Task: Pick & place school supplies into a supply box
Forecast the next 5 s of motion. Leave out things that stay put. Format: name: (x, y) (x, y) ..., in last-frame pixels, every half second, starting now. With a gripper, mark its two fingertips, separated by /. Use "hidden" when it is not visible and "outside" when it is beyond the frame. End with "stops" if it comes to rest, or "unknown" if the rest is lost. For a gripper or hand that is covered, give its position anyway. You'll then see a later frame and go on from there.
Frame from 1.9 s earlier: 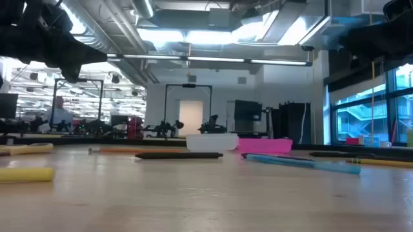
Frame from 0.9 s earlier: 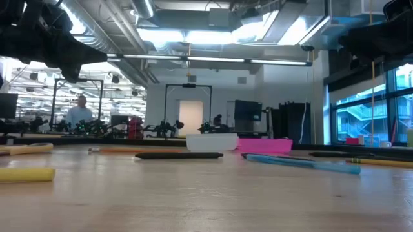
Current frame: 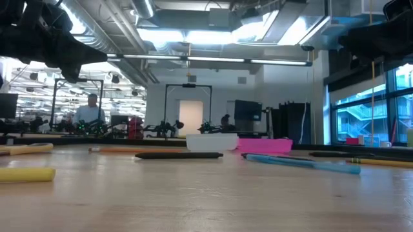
robot's left gripper: (107, 60)/(107, 59) (107, 60)/(107, 59) (107, 60)/(107, 59) (107, 60)/(107, 59) (108, 59)/(108, 59) (108, 55)/(108, 54) (110, 60)/(110, 52) (111, 59)/(110, 47) (111, 68)/(113, 57) (112, 64)/(114, 53) (112, 65)/(114, 53)
robot's right gripper: (349, 34)/(340, 40) (344, 37)/(336, 41) (341, 33)/(334, 40) (332, 31)/(328, 40) (327, 38)/(328, 54) (326, 40)/(329, 56) (326, 41)/(328, 56) (326, 40)/(329, 56) (326, 28)/(332, 40) (325, 61)/(329, 67) (322, 105)/(310, 106)

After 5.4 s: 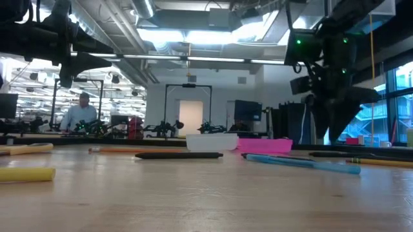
black pen: (342, 155) (342, 155) (342, 155) (343, 155) (343, 152) (336, 139) (251, 74) (220, 92) (217, 114) (216, 131) hidden
robot's right gripper: (331, 142)/(320, 139) (326, 149)/(317, 146) (323, 152)/(314, 149) (328, 162)/(321, 159) (326, 161)/(323, 160) (310, 141)/(308, 140) (225, 52)/(226, 54) (214, 78)/(217, 81) (206, 114)/(209, 117) (213, 123)/(216, 125) (214, 125)/(217, 127)

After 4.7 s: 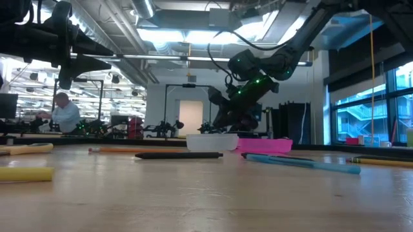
orange pencil: (139, 150) (139, 150) (139, 150) (139, 150) (139, 150) (139, 150) (139, 150) (139, 150) (139, 150) (140, 150) (158, 135)
robot's left gripper: (112, 68)/(114, 56) (112, 68)/(114, 56) (115, 86)/(118, 76) (124, 94)/(126, 87) (116, 122)/(115, 122) (101, 142)/(99, 143) (92, 151)/(90, 151) (89, 155)/(87, 155) (88, 156)/(85, 157) (86, 156)/(86, 157) (112, 142)/(112, 142)
robot's right gripper: (214, 125)/(217, 127) (214, 125)/(217, 127) (214, 125)/(217, 127) (213, 124)/(219, 128) (210, 105)/(215, 109) (232, 83)/(236, 86) (243, 66)/(247, 69) (246, 69)/(249, 72) stops

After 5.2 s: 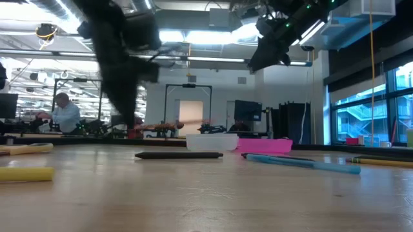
orange pencil: (172, 124) (202, 98) (206, 115) (209, 131) (206, 133) (206, 133) hidden hidden hidden hidden hidden
robot's left gripper: (136, 127)/(136, 127) (188, 96)/(189, 96) (196, 131)/(197, 131) (196, 135)/(197, 135) (192, 137)/(193, 137) (193, 136)/(195, 135) (193, 135)/(197, 134) (202, 101)/(207, 98) (204, 96)/(208, 90) (204, 100)/(209, 91) (209, 112)/(210, 105)
robot's right gripper: (249, 67)/(253, 70) (271, 29)/(274, 33) (278, 22)/(281, 27) (281, 31)/(284, 35) (281, 31)/(284, 36) (281, 31)/(284, 36) (281, 31)/(284, 36) (289, 33)/(291, 40) (305, 39)/(307, 47) (300, 43)/(302, 49) (297, 42)/(299, 48)

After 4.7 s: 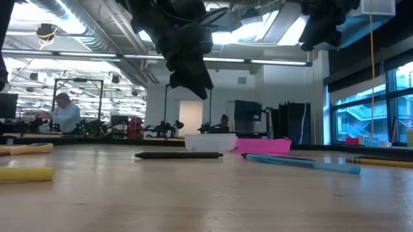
black pen: (179, 155) (179, 155) (181, 155) (180, 155) (179, 149) (179, 138) (204, 102) (208, 117) (210, 129) (210, 131) (210, 132)
robot's left gripper: (205, 98)/(210, 89) (207, 131)/(207, 128) (211, 159)/(214, 159) (209, 159)/(211, 161) (210, 158)/(210, 159) (210, 136)/(211, 136) (228, 81)/(229, 80) (222, 101)/(224, 100) (218, 123)/(219, 122) stops
robot's right gripper: (299, 43)/(302, 49) (296, 43)/(298, 49) (292, 51)/(294, 58) (291, 52)/(293, 59) (291, 52)/(293, 59) (291, 53)/(293, 59) (289, 51)/(290, 57) stops

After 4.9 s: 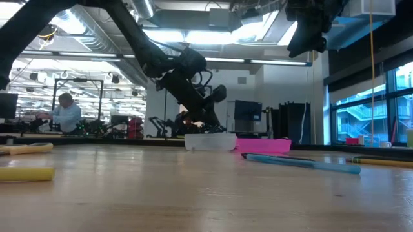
black pen: (279, 159) (279, 159) (279, 159) (279, 159) (279, 159) (279, 159) (279, 159) (279, 159) (279, 159) (282, 157) (268, 134)
robot's left gripper: (217, 125)/(218, 125) (208, 127)/(210, 126) (201, 133)/(204, 131) (193, 136)/(197, 134) (218, 120)/(221, 118) (210, 107)/(213, 106) (188, 118)/(191, 118) (173, 124)/(176, 124) (169, 119)/(171, 119) (156, 102)/(159, 101) (156, 100)/(158, 100)
robot's right gripper: (289, 51)/(290, 57) (289, 51)/(290, 57) (289, 51)/(290, 57) (288, 51)/(290, 57) (286, 50)/(287, 56) (272, 71)/(274, 77) (259, 112)/(264, 116) (249, 144)/(256, 146) (248, 156)/(255, 157) (253, 164)/(255, 164) (246, 134)/(249, 134)

